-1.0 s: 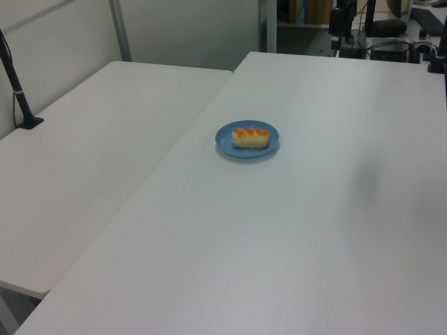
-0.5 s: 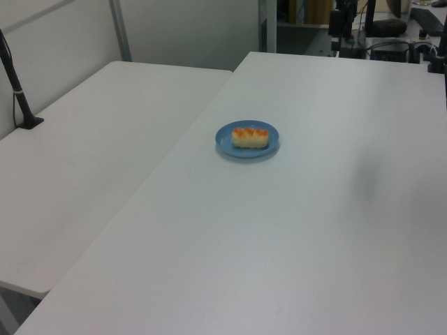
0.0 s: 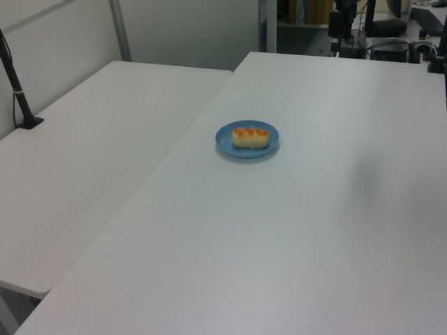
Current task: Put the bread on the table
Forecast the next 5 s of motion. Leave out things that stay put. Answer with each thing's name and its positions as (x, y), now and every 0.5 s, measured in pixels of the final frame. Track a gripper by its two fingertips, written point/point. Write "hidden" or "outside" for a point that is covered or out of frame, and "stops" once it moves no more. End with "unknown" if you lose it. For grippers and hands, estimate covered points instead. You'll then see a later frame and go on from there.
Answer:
bread loaf with orange top: (250, 137) (250, 137) (250, 137) (249, 137) (247, 137) (244, 124) (244, 147) (246, 189) (247, 197) (248, 201) (249, 202)
gripper: (345, 39)/(335, 52) (317, 56)/(307, 69) (281, 97)/(271, 111) (265, 121)/(253, 136) (260, 136)/(252, 148) (253, 125)/(249, 130) (255, 144)/(251, 149) (258, 190)/(252, 196) (259, 195)/(252, 204) (265, 189)/(250, 210) (277, 144)/(258, 163)

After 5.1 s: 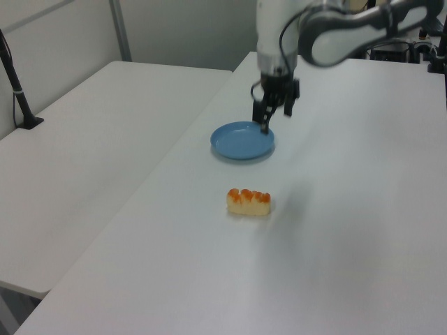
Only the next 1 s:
gripper: (287, 118)/(265, 134) (328, 46)/(309, 57) (346, 26)/(333, 37)

